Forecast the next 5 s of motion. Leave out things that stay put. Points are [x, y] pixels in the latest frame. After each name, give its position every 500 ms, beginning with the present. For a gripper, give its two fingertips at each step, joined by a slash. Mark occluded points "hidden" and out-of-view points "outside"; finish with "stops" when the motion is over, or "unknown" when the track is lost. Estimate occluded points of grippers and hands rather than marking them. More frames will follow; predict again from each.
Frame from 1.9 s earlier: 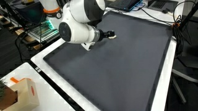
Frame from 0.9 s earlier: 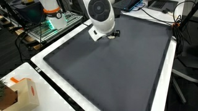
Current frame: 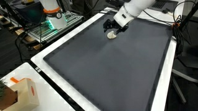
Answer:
gripper: [104, 32]/[115, 34] [111, 29]/[119, 31] [115, 28]/[120, 31] [114, 25]/[118, 31] [113, 24]/[116, 30] [114, 25]/[117, 30] [115, 25]/[117, 30] [115, 25]/[117, 29] [116, 23]/[118, 25] [117, 21]/[118, 20] [115, 18]/[117, 16]

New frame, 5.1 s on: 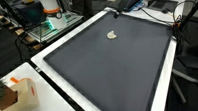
gripper: [115, 18]/[116, 14] [114, 16]/[115, 10] [113, 15]/[114, 9] [117, 24]/[116, 17] [114, 33]/[113, 26] [111, 37]/[111, 30] [110, 37]/[110, 34] [110, 36]/[110, 35] [110, 36]/[110, 34] [111, 38]/[110, 31] [113, 34]/[113, 26]

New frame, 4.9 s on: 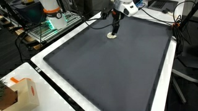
gripper: [113, 35]/[113, 27] [109, 34]/[114, 25] [103, 38]/[111, 29] [100, 40]/[110, 33] [103, 39]/[114, 35] [104, 39]/[115, 36] [106, 38]/[117, 34] [106, 38]/[118, 34] [109, 35]/[120, 32] [116, 32]/[122, 30] [120, 30]/[123, 30]

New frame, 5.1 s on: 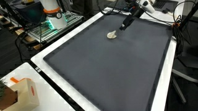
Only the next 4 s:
gripper: [121, 30]/[123, 30] [119, 27]/[120, 30] [116, 25]/[117, 30] [116, 25]/[116, 31] [116, 25]/[117, 30] [118, 26]/[118, 30] [122, 25]/[122, 27] [122, 23]/[124, 22] [116, 22]/[121, 18]

